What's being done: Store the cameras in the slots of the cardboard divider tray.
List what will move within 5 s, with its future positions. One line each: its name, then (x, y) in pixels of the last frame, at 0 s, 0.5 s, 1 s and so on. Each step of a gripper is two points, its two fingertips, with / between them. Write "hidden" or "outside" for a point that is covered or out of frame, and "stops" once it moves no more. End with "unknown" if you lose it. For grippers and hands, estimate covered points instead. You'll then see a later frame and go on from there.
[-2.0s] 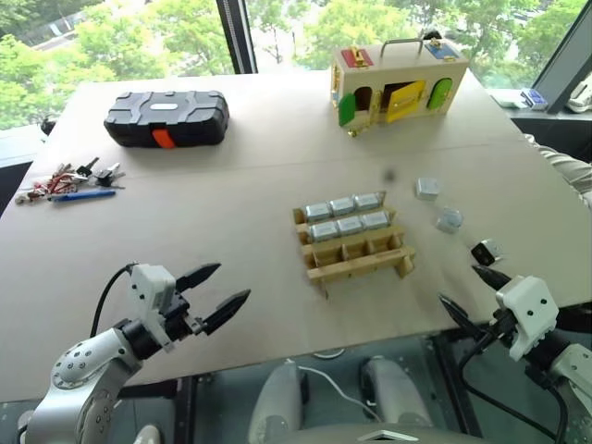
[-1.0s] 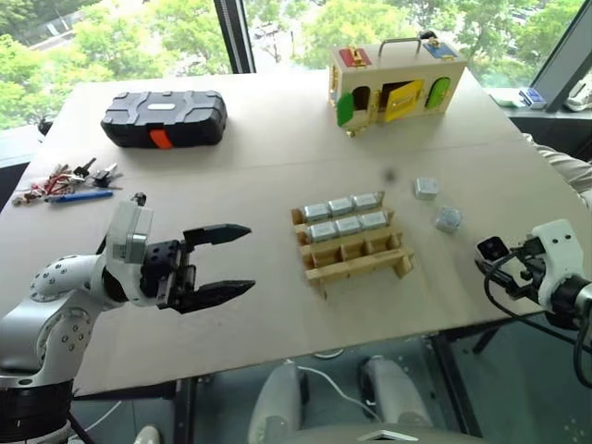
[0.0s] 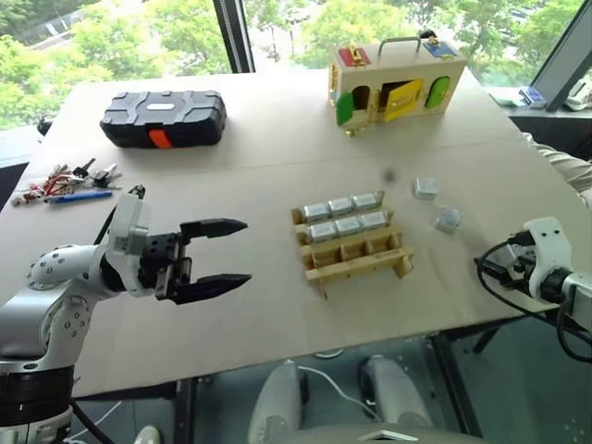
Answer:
small silver cube camera: (504, 258) (446, 249) (373, 240) (329, 249) (330, 254) stops
small silver cube camera: (450, 220) hidden hidden hidden hidden hidden (443, 218) (444, 219) (443, 219) (409, 193) (374, 166)
left gripper: (248, 226)/(252, 276) (245, 236)/(249, 287) (242, 250)/(247, 301) (234, 263)/(241, 314) (228, 267)/(237, 318) (232, 260)/(242, 311) (245, 237)/(255, 282) (242, 238)/(252, 283) (238, 238)/(249, 283) (295, 192)/(303, 220) (353, 147)/(358, 156)
right gripper: (474, 259)/(505, 242) (424, 254)/(445, 236) (359, 249)/(369, 228) (315, 262)/(320, 239) (316, 265)/(322, 242) (346, 228)/(354, 174) (421, 208)/(454, 210) (430, 208)/(460, 211) (427, 212)/(456, 214) (392, 195)/(415, 178) (356, 177)/(374, 142)

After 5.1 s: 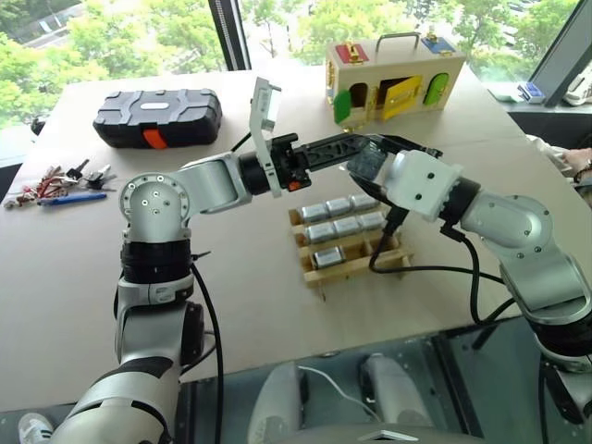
small silver cube camera: (367, 161) (366, 184) (370, 212) (368, 231) (359, 240) (357, 243) (356, 246) stops
left gripper: (364, 138)/(369, 143) (363, 166)/(371, 176) (364, 198)/(375, 211) (366, 217)/(375, 232) (357, 225)/(367, 242) (356, 229)/(365, 247) (340, 197)/(353, 222) (290, 170)/(308, 199) (243, 199)/(260, 234) (243, 196)/(259, 234) (267, 180)/(281, 206)
right gripper: (349, 174)/(365, 135) (387, 207)/(405, 161) (433, 245)/(452, 189) (446, 253)/(459, 194) (442, 253)/(457, 196) (445, 258)/(458, 200) (447, 251)/(460, 194) (434, 220)/(454, 179) (413, 177)/(445, 166) (409, 185)/(437, 176) (408, 187)/(429, 162)

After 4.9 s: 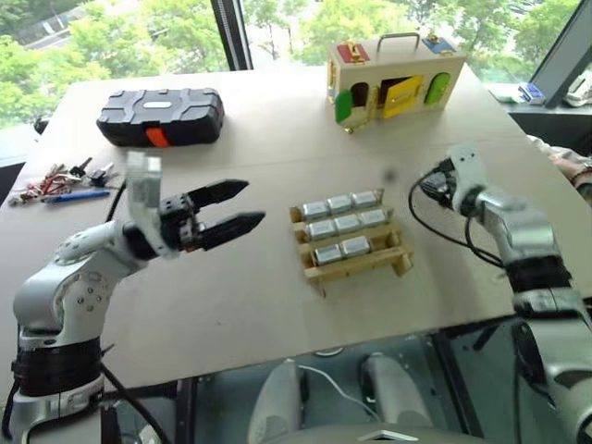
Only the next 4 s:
small silver cube camera: (438, 184) (373, 176) (352, 181) (364, 191) (398, 220) (392, 229) (388, 239) stops
left gripper: (250, 182)/(265, 214) (335, 169)/(342, 177) (356, 175)/(362, 179) (369, 184)/(376, 191) (399, 213)/(408, 229) (392, 220)/(400, 238) (390, 225)/(398, 253) (378, 199)/(394, 230) (390, 194)/(409, 226)
right gripper: (421, 186)/(444, 164) (358, 191)/(369, 155) (343, 203)/(352, 161) (389, 237)/(403, 181) (457, 267)/(471, 208) (459, 270)/(472, 211) (461, 272)/(475, 212) (458, 274)/(473, 215) (457, 284)/(472, 224)

